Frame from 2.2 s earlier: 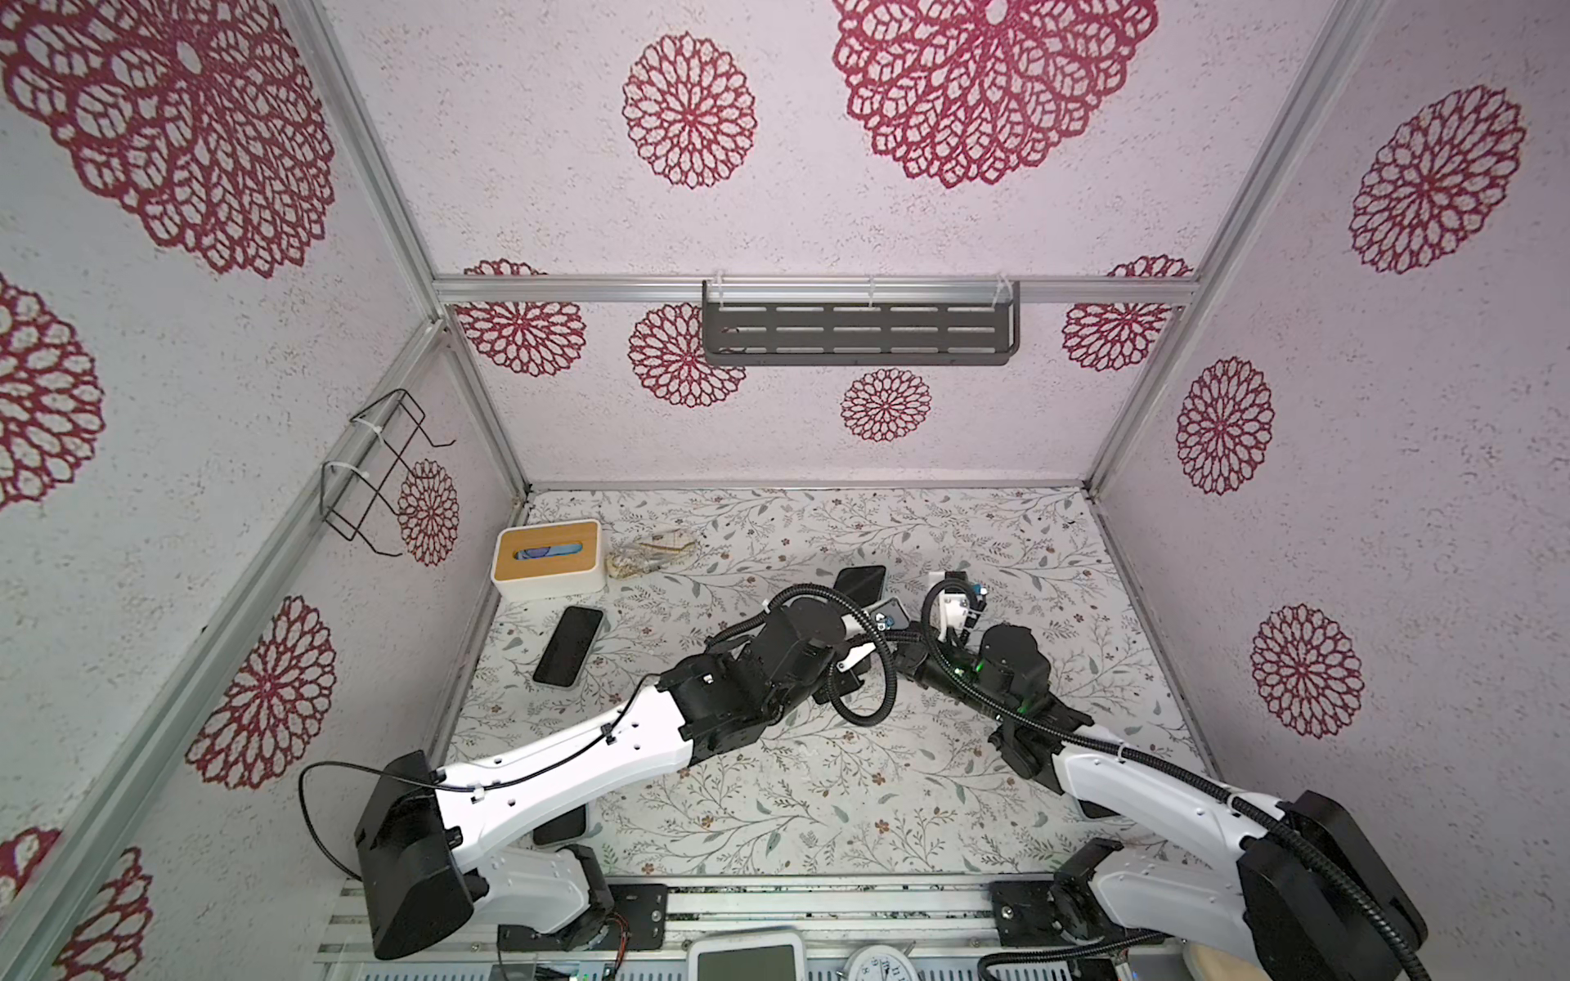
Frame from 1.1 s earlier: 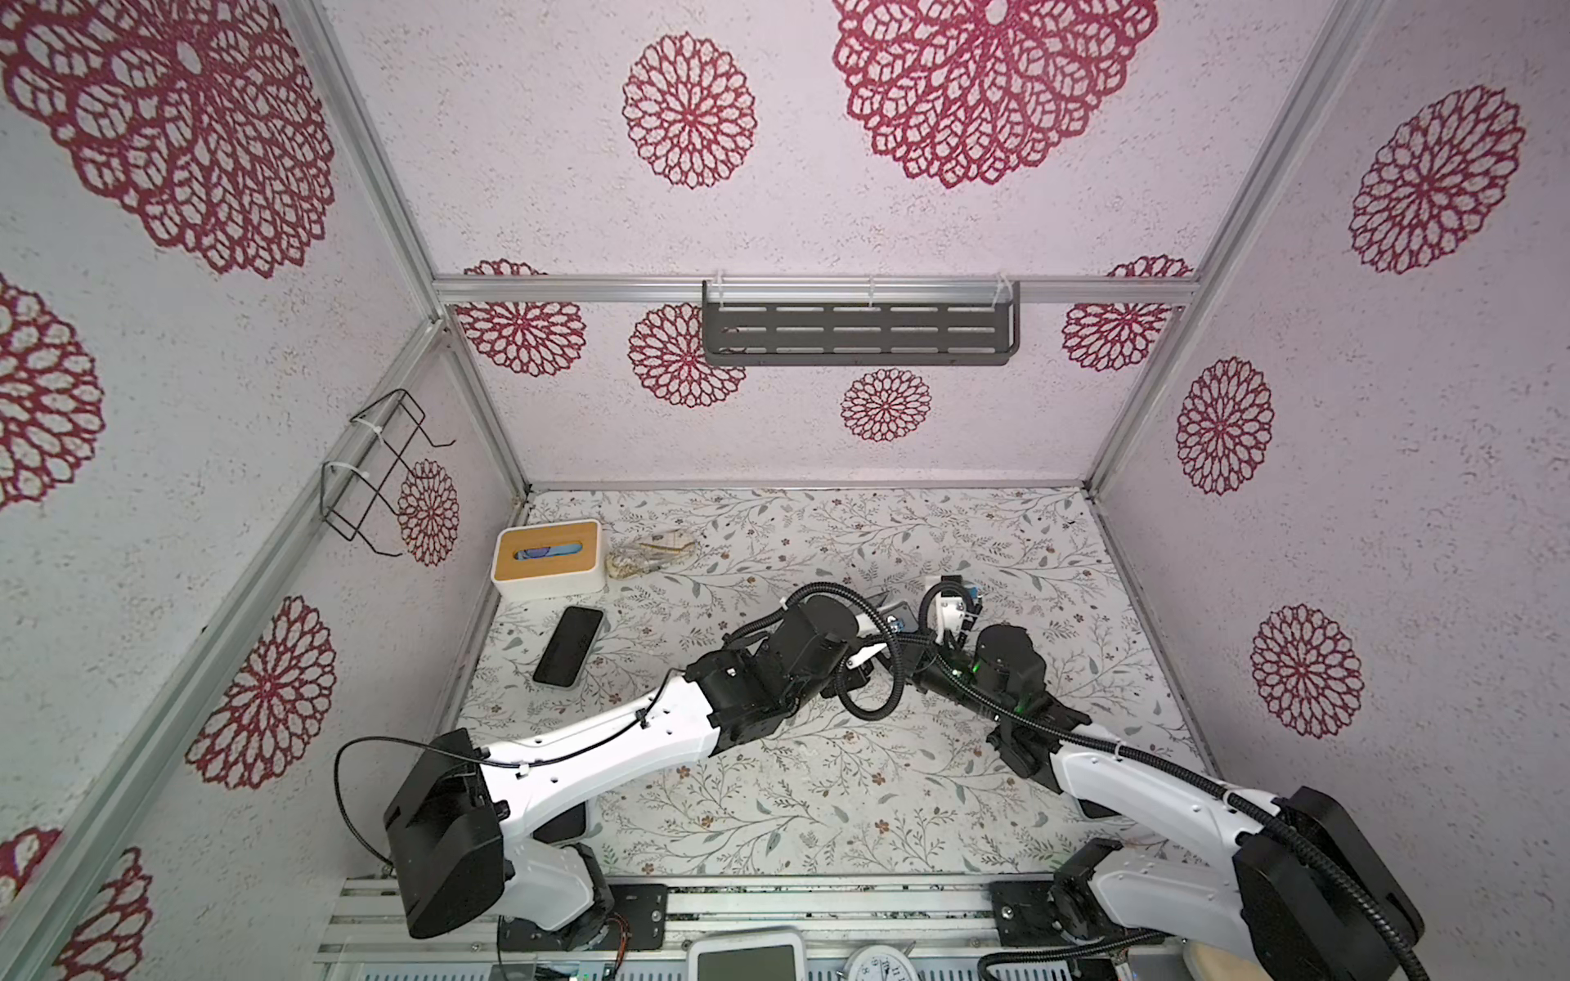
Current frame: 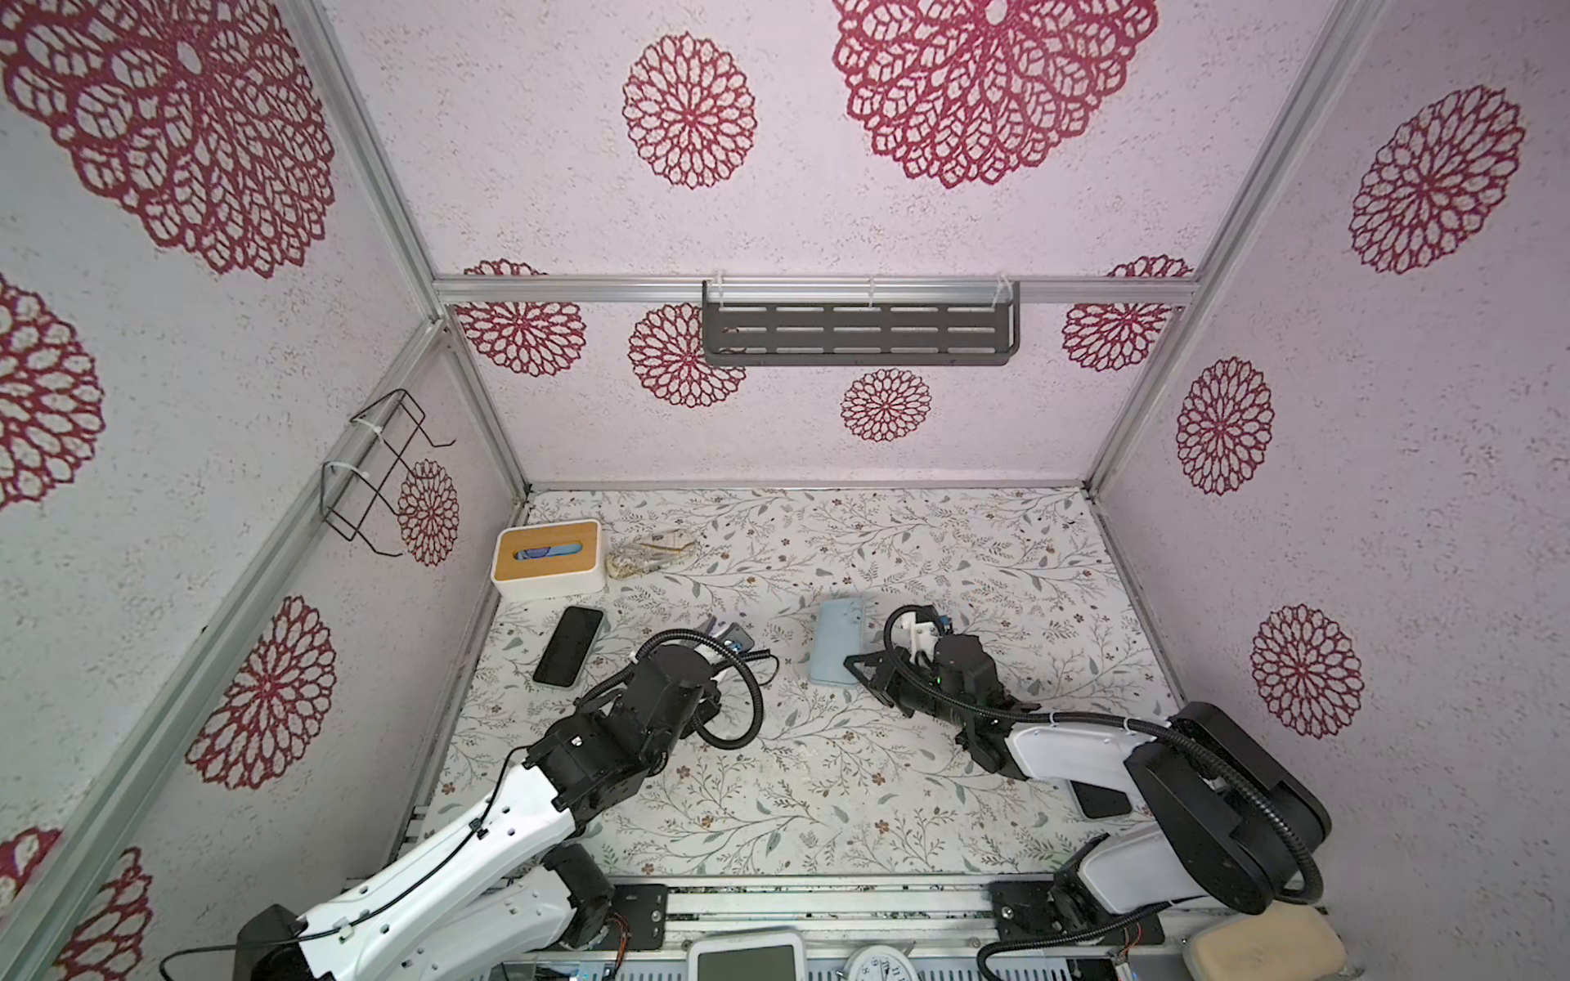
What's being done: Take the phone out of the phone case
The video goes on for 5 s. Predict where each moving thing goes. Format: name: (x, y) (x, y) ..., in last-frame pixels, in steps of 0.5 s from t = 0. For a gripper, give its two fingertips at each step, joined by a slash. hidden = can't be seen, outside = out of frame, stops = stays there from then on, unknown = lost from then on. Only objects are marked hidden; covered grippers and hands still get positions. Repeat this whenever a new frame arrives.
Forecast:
light blue phone case: (836, 638) (829, 643) (822, 647) (800, 641) (776, 635) (751, 639) (731, 647) stops
robot's left gripper: (693, 654)/(697, 659) (704, 663)/(707, 668) (718, 650)/(721, 661) (719, 655)/(728, 688) (607, 555)/(681, 569) (543, 642)/(610, 612) (509, 674)/(570, 631) (490, 679)/(556, 643) (498, 675)/(566, 663) (527, 675)/(589, 679) (529, 656)/(589, 660)
robot's right gripper: (846, 662)/(847, 663) (838, 666)/(839, 667) (834, 670)/(836, 671) (826, 659)/(828, 660) (791, 647)/(793, 648) (761, 655)/(763, 656) (739, 668)/(741, 668) (713, 668)/(754, 672) (777, 682)/(826, 673) stops

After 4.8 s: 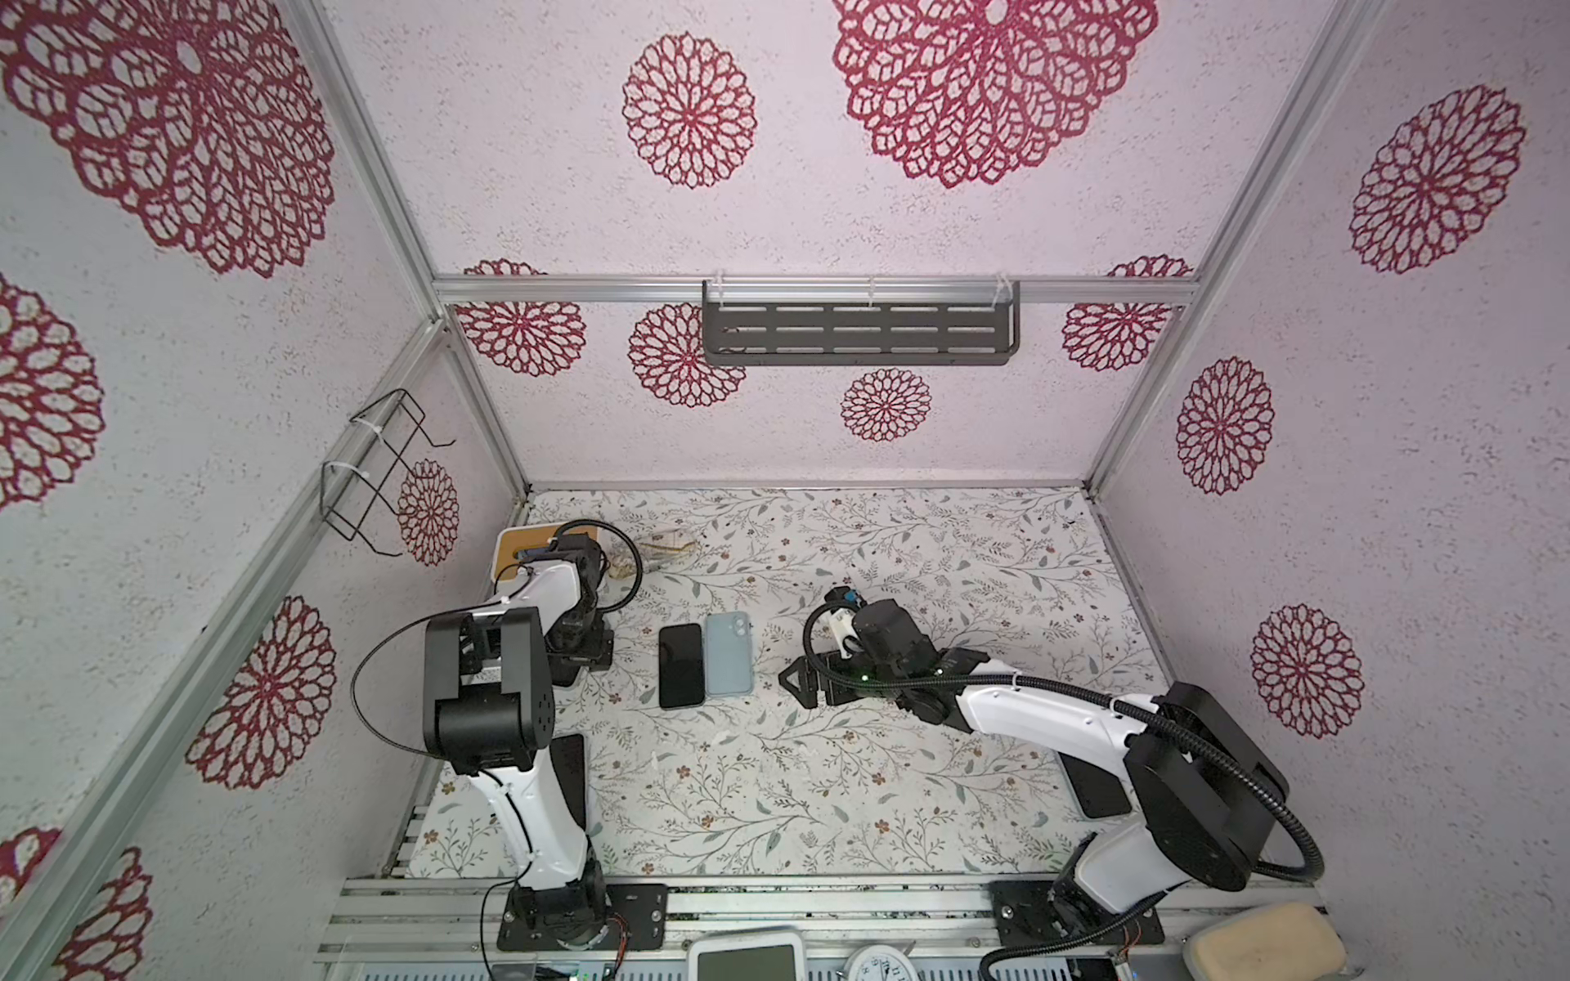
robot's left gripper: (529, 665)/(590, 670) (532, 649)/(591, 649) (543, 646)/(591, 639) (555, 644)/(603, 637) (559, 641)/(606, 635) (560, 641)/(606, 635) (570, 645)/(614, 639) (577, 631)/(625, 620) (550, 653)/(608, 640) (561, 651)/(616, 639) (567, 648)/(611, 639)

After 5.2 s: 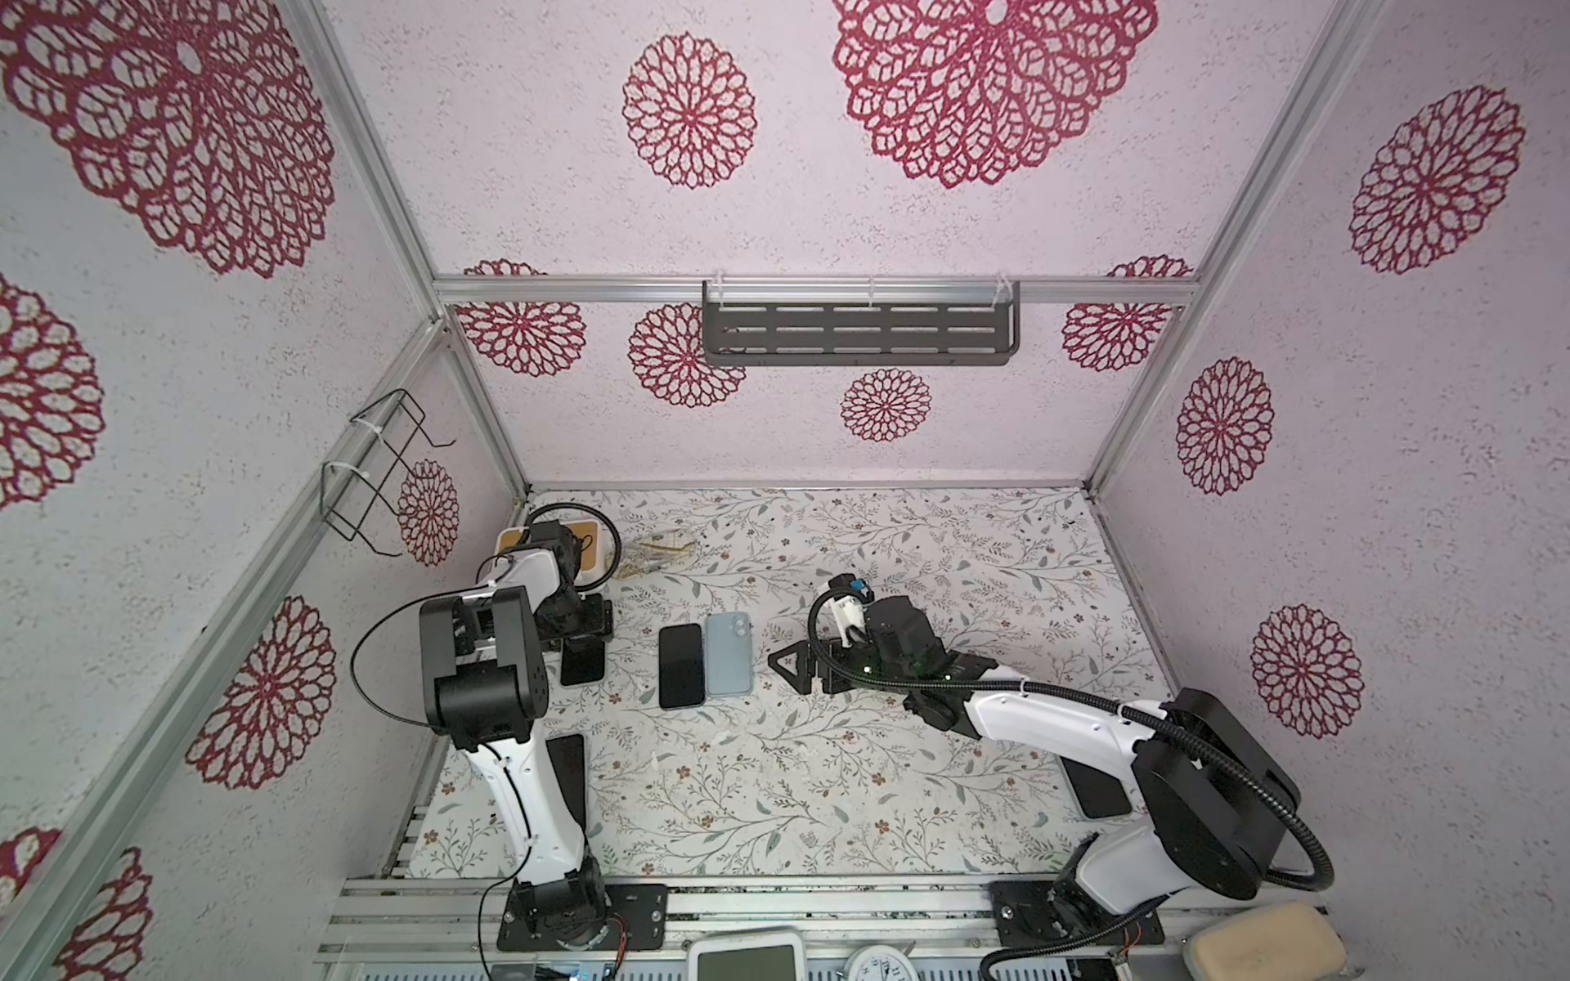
black phone in white case: (584, 647) (596, 645) (633, 635) (684, 628) (706, 626) (724, 625) (785, 611) (841, 588) (839, 606) (839, 606) (813, 567)
robot's left gripper: (567, 648)/(611, 639) (579, 650)/(620, 634) (596, 632)/(633, 608) (672, 624)/(710, 604) (696, 627)/(733, 606) (707, 627)/(744, 607) (725, 602)/(766, 584) (797, 578)/(817, 585) (827, 592)/(834, 599) (831, 600)/(833, 602) (800, 554)/(803, 554)
robot's right gripper: (771, 659)/(812, 652) (764, 665)/(805, 660) (728, 664)/(765, 659) (702, 661)/(735, 659) (711, 656)/(730, 656) (726, 645)/(730, 645) (792, 640)/(795, 640) (855, 627)/(858, 626) (854, 640)/(856, 639) (854, 643)/(855, 641) (861, 633)/(882, 618)

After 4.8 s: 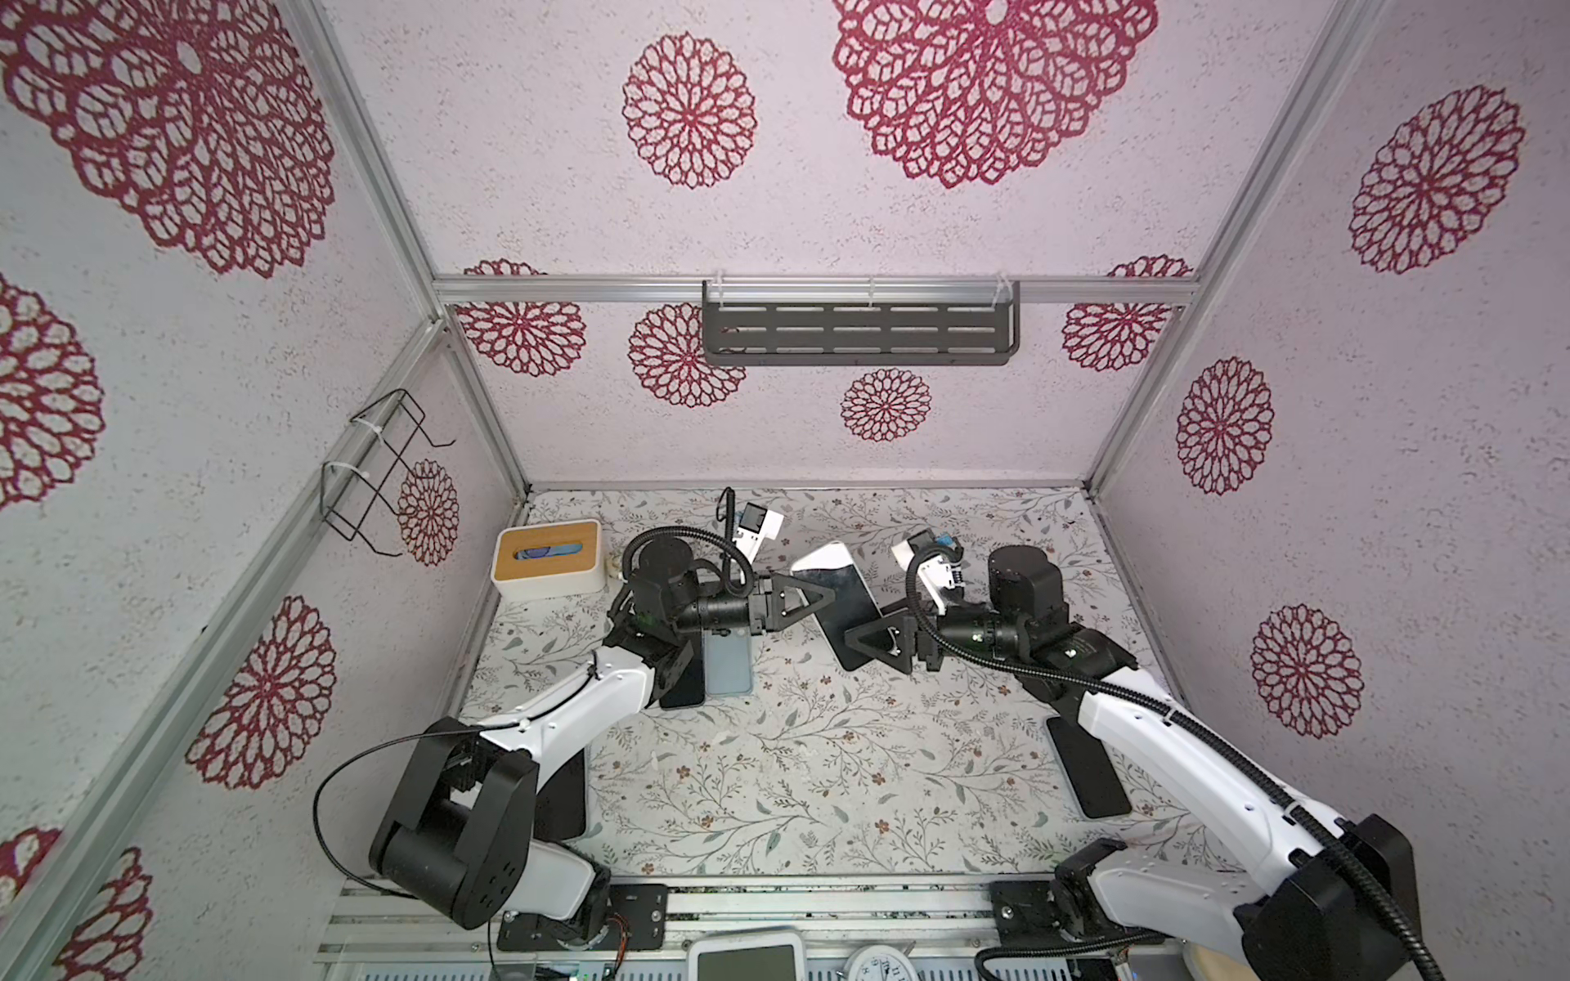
black phone in white case: (839, 606) (773, 508) (791, 506) (794, 510) (797, 512) (797, 511) (809, 506) (822, 519) stops
robot's left gripper: (830, 593)/(831, 593) (757, 508)/(760, 507) (773, 507)/(775, 506) (778, 511)/(779, 510) (781, 515)/(782, 514) (781, 512)/(782, 510) (796, 509)/(796, 506) (814, 524)/(815, 520) (808, 501)/(809, 498) stops
robot's right gripper: (847, 638)/(861, 623) (850, 620)/(864, 610) (842, 583)/(846, 571) (844, 563)/(843, 555) (847, 557)/(845, 554) (846, 553)/(845, 552) (858, 555)/(859, 552) (879, 558)/(881, 556) (874, 597)/(890, 567) (878, 557)/(875, 543) (875, 556)/(872, 547)

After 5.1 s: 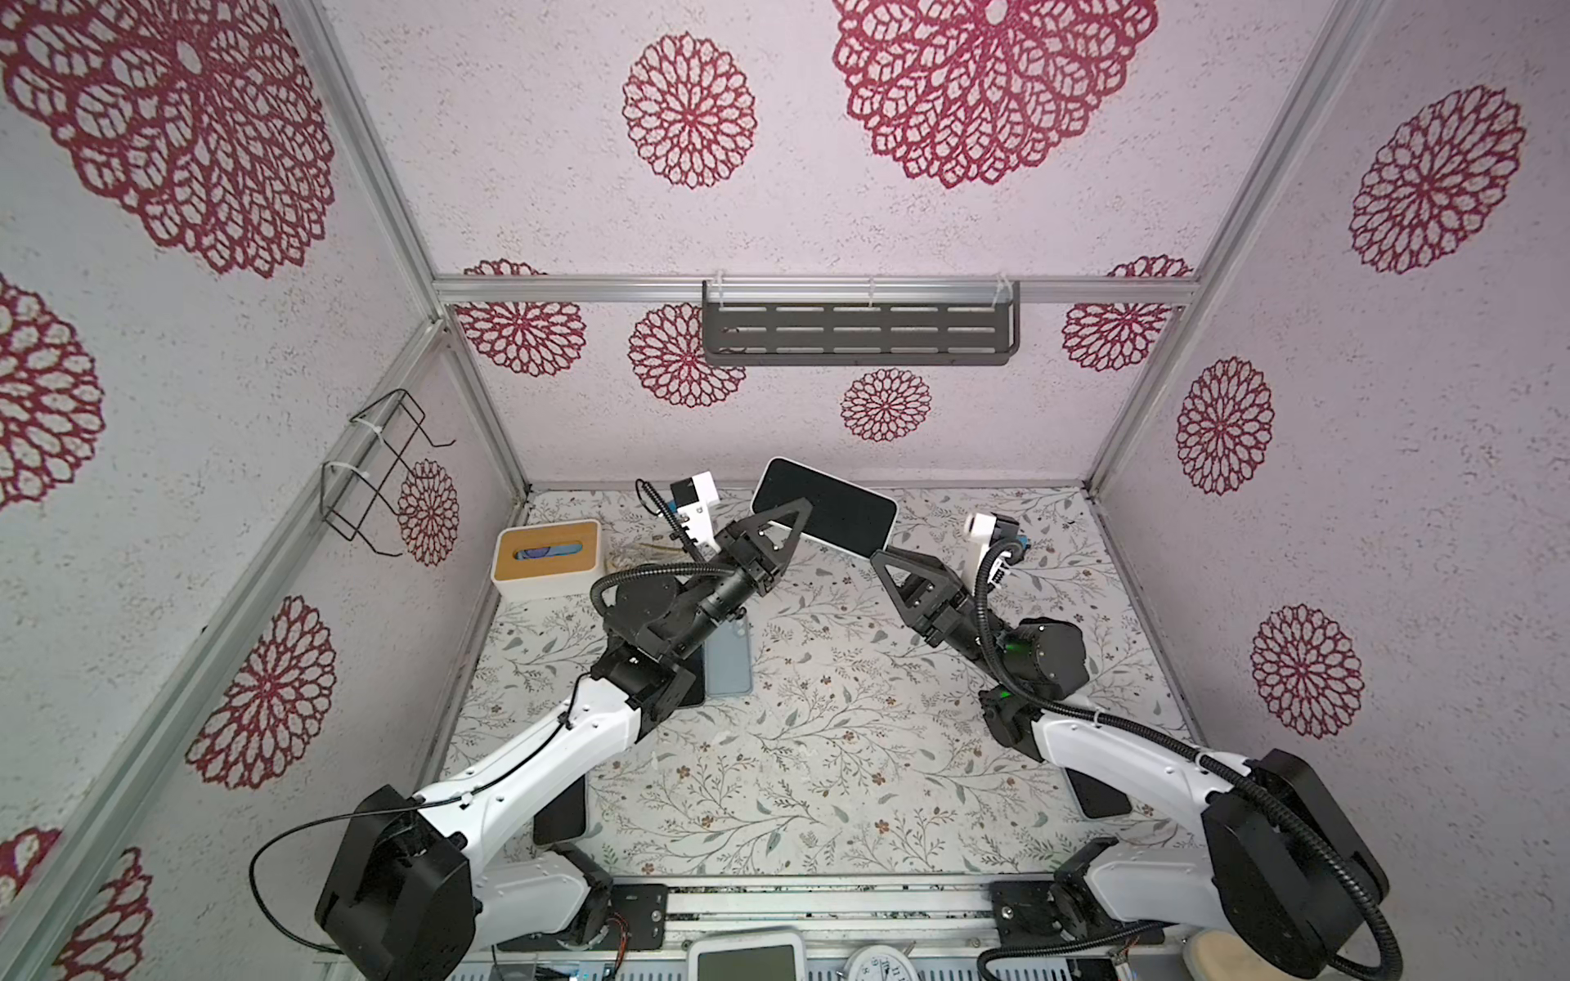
black phone in white case: (824, 508) (822, 508) (819, 507) (818, 502) (829, 498) (834, 504) (839, 510) (837, 510) (842, 510) (845, 512) (860, 532)
robot's left gripper: (807, 506)/(807, 504) (805, 506)/(805, 503) (805, 509)/(806, 506) (803, 504)/(803, 501) (821, 503)/(822, 499) (816, 510)/(817, 506) (818, 505)/(819, 502) (820, 505)/(820, 502) (825, 508)/(825, 505) (832, 509)/(833, 504) (839, 520)/(840, 516)
robot's right gripper: (875, 556)/(872, 548) (869, 557)/(867, 551) (864, 557)/(864, 555) (862, 552)/(863, 547) (872, 544)/(875, 541) (891, 595)/(911, 573) (882, 576)/(888, 546) (880, 566)/(879, 549) (878, 563)/(878, 556) (869, 571)/(873, 563) (873, 587)/(894, 561)

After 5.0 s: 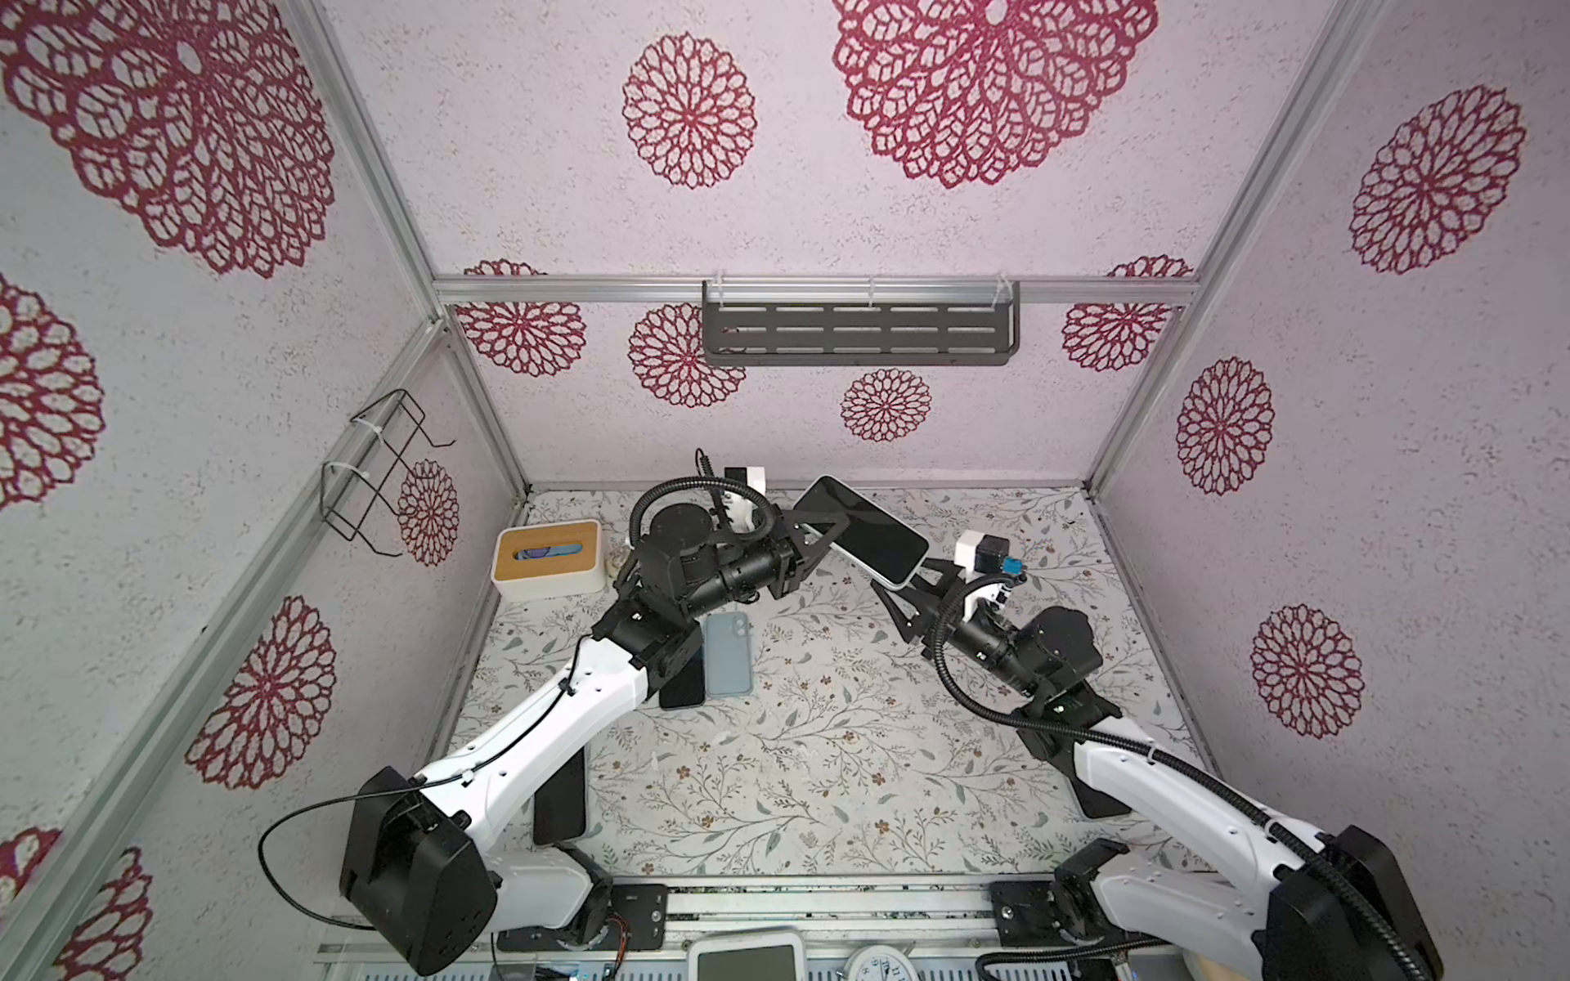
black phone in white case: (861, 532) (851, 522) (849, 515) (849, 517) (852, 513) (852, 504) (861, 511) (831, 510) (817, 539) (829, 594) (836, 628)
robot's left gripper: (842, 522)/(843, 518) (834, 515)/(834, 510) (835, 512)/(836, 508) (837, 513)/(838, 509) (840, 511)/(841, 507) (839, 505)/(840, 501) (842, 512)/(844, 507) (818, 516)/(819, 513) (796, 559)/(800, 560) (819, 618)/(822, 621) (829, 629)/(832, 632)
robot's right gripper: (873, 581)/(892, 558) (878, 585)/(898, 552) (878, 573)/(891, 548) (877, 568)/(885, 551) (878, 566)/(887, 553) (879, 556)/(890, 543) (902, 536)/(911, 528) (926, 556)/(946, 547) (922, 579)/(937, 554) (886, 615)/(892, 590) (856, 627)/(857, 602)

